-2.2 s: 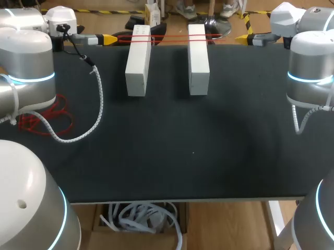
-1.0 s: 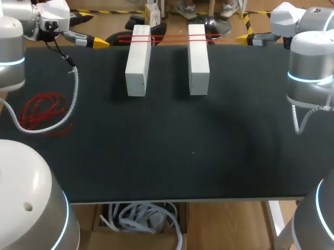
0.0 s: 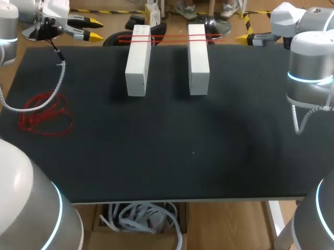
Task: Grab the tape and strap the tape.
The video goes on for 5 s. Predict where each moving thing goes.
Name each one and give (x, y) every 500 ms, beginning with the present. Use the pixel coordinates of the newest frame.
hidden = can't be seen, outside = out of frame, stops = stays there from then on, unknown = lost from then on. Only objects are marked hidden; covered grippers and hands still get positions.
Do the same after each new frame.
red plastic strap: (172, 41) (172, 41) (172, 41) (172, 41) (172, 41) (172, 41) (172, 41) (172, 40) (171, 29) (171, 15) (169, 12)
robot's left gripper: (100, 31) (108, 35) (112, 38) (116, 38) (118, 39) (119, 40) (119, 41) (120, 38) (117, 21) (114, 9) (108, 5)

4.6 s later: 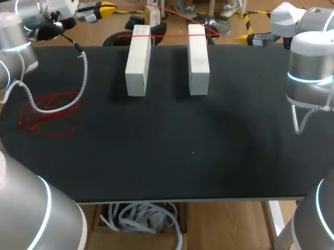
red plastic strap: (171, 12) (168, 12) (166, 11) (169, 2) (170, 3) (170, 8) (169, 8) (169, 1) (169, 0) (171, 0) (174, 0)
robot's left gripper: (112, 8) (108, 5) (108, 3) outside outside (106, 11) (105, 16) (105, 12) (103, 10) (103, 10) (103, 6)

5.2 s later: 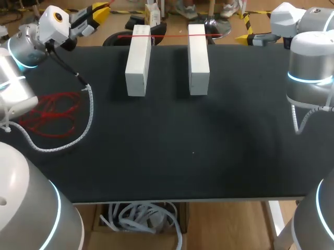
robot's right gripper: (253, 28) (253, 28) (257, 40) (247, 49) (236, 56) (227, 65) (227, 67) (226, 62) (223, 34) (222, 16) (228, 11)

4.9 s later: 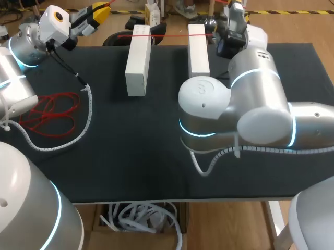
robot's right gripper: (227, 12) (226, 4) (228, 1) outside outside outside outside stops

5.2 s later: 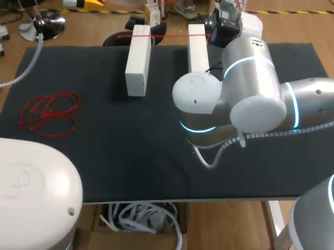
red plastic strap: (174, 3) (178, 13) (181, 18) (183, 20) (185, 21) (187, 21) (191, 22) (195, 18) (198, 12) (199, 7) (199, 6)
robot's left gripper: (100, 2) outside outside outside outside stops
robot's right gripper: (221, 0) (221, 0) (221, 0) (221, 0) (221, 0) (221, 0) (232, 1) outside outside outside outside

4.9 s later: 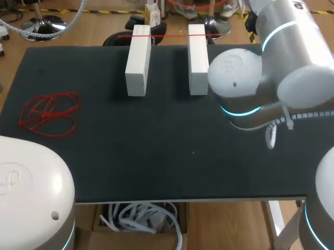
red plastic strap: (199, 6) (198, 5) (198, 2) (198, 1) (197, 3) (194, 1) hidden hidden hidden hidden hidden

